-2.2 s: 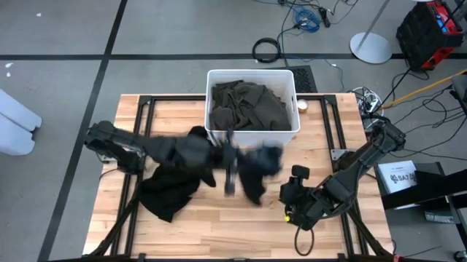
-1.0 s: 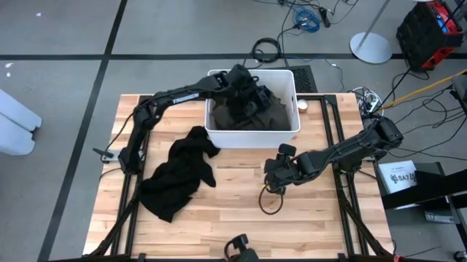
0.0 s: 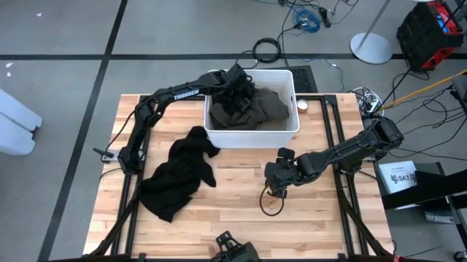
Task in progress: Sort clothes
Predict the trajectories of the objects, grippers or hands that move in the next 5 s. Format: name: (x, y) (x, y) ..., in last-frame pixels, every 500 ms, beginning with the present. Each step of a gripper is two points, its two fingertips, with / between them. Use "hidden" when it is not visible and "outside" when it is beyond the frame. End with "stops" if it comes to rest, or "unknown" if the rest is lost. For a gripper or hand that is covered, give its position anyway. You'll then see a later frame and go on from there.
dark boxer briefs with lettered waistband: (235, 100) (235, 103) (236, 103) (236, 103) (235, 103) (234, 104) (233, 105) (232, 106) (227, 108) stops
robot's left gripper: (241, 103)/(241, 104) (235, 100)/(241, 106) (234, 88)/(240, 94) (245, 79)/(249, 86) (243, 99)/(243, 99) (234, 107)/(234, 107) (225, 83)/(225, 84) (216, 95)/(216, 96) (225, 97)/(225, 97) (221, 86)/(221, 86) (210, 117)/(210, 117)
robot's right gripper: (271, 178)/(273, 168) (269, 178)/(271, 168) (265, 178)/(266, 168) (260, 177)/(261, 167) stops

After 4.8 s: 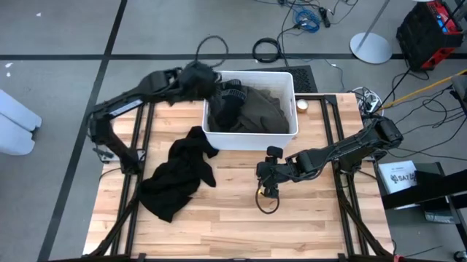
black garment with white tag: (177, 176) (177, 176) (177, 176) (177, 176) (177, 176) (177, 176) (191, 181) (206, 184) stops
robot's left gripper: (217, 87)/(217, 87) (207, 155)/(207, 155) (204, 182)/(204, 186) (208, 177)/(204, 187) (205, 174)/(201, 183) (204, 173)/(204, 174) (229, 184)/(229, 184) (219, 185)/(219, 186) (218, 179)/(218, 179) stops
robot's right gripper: (258, 178)/(259, 168) (258, 180)/(260, 170) (265, 189)/(266, 179) (267, 190)/(268, 180) (268, 195)/(269, 185) (270, 201)/(271, 190) (270, 200)/(271, 190) (254, 194)/(254, 183) (246, 223)/(242, 212) (235, 217)/(232, 208) (235, 212)/(234, 211)

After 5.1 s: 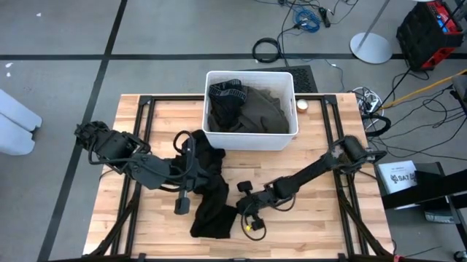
dark boxer briefs with lettered waistband: (227, 104) (227, 104) (229, 106) (231, 108) (239, 120) stops
black garment with white tag: (209, 186) (230, 177) (246, 160) (261, 141) (246, 152) (240, 166) (233, 181) (228, 192) stops
white plastic bin: (250, 111) (250, 111) (252, 112) (256, 113) (265, 119) stops
olive-grey garment: (250, 113) (250, 113) (254, 114) (258, 116) (269, 122) stops
robot's left gripper: (217, 178)/(217, 179) (214, 172)/(214, 172) (181, 121)/(181, 122) (143, 102)/(143, 102) (141, 96)/(142, 97) (184, 146)/(184, 146) (217, 198)/(217, 198) (220, 213)/(223, 225) (236, 257)/outside (271, 229)/(268, 240) (278, 189)/(273, 191)
robot's right gripper: (237, 212)/(236, 212) (267, 184)/(267, 184) (322, 109)/(322, 109) (411, 65)/(411, 65) (375, 66)/(375, 66) (319, 148)/(319, 148) (289, 197)/(289, 197) (280, 191)/(280, 191) (265, 177)/(265, 177) (259, 180)/(259, 180) (259, 181)/(259, 181)

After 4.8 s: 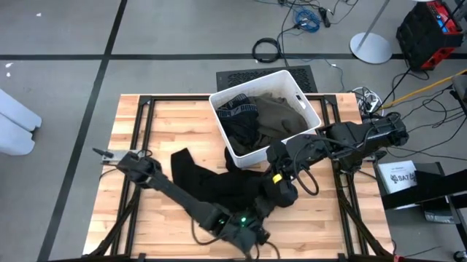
black garment with white tag: (226, 192) (226, 192) (226, 192) (226, 192) (226, 192) (225, 192) (223, 188) (221, 182) (220, 180) stops
robot's left gripper: (279, 204)/(275, 209) (274, 191)/(268, 193) (272, 184)/(266, 185) (278, 180)/(273, 183) (274, 171)/(272, 173) (269, 188)/(269, 188) (264, 201)/(264, 201) (240, 160)/(240, 160) (207, 138)/(207, 138) stops
robot's right gripper: (259, 181)/(259, 181) (262, 181)/(262, 181) (261, 181)/(261, 181) (263, 183)/(263, 183) (265, 191)/(265, 191) (265, 190)/(265, 190) (265, 194)/(260, 181) (283, 184)/(279, 169) (264, 197)/(264, 184) (256, 203)/(258, 190) (241, 204)/(244, 192)

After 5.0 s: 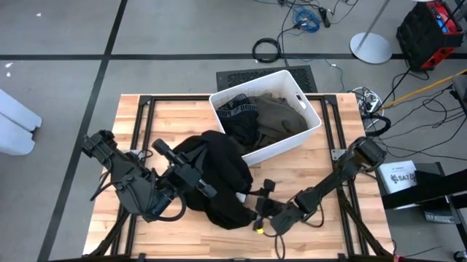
black garment with white tag: (217, 180) (219, 180) (224, 185) (237, 180) (231, 156) (235, 184) (242, 216) stops
robot's left gripper: (208, 140)/(208, 140) (208, 141)/(208, 141) (202, 156)/(202, 156) (174, 143)/(174, 143) (161, 109)/(161, 109) (182, 184)/(182, 184) (205, 219)/(205, 219) (215, 184)/(215, 184) (207, 174)/(207, 174) (199, 182)/(200, 187) (208, 174)/(213, 182)
robot's right gripper: (241, 204)/(244, 192) (244, 191)/(245, 190) (260, 186)/(260, 185) (300, 133)/(300, 133) (307, 100)/(307, 100) (299, 198)/(299, 198) (288, 225)/(288, 225) (275, 196)/(275, 196) (253, 200)/(253, 200) (255, 207)/(256, 203) (266, 225)/(266, 216)

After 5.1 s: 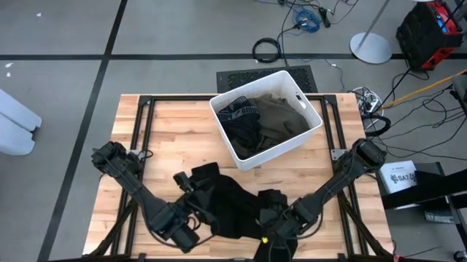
black garment with white tag: (242, 213) (242, 213) (245, 212) (245, 210) (234, 206) (225, 202) (219, 199) (225, 206) (230, 213) stops
robot's left gripper: (209, 176)/(214, 184) (209, 181)/(213, 189) (208, 182)/(213, 190) (208, 181)/(213, 190) (209, 181)/(213, 190) (207, 177)/(212, 185) (197, 171)/(202, 177) (210, 192)/(213, 199) (220, 201)/(221, 209) (228, 205)/(228, 213) (229, 205)/(228, 213)
robot's right gripper: (266, 226)/(266, 217) (264, 232)/(265, 223) (276, 225)/(276, 225) (274, 216)/(274, 216) (231, 200)/(231, 200) (221, 198)/(221, 198) (220, 197)/(220, 196) (221, 194)/(221, 194) (234, 206)/(234, 206) (234, 209)/(234, 209) (228, 211)/(228, 211)

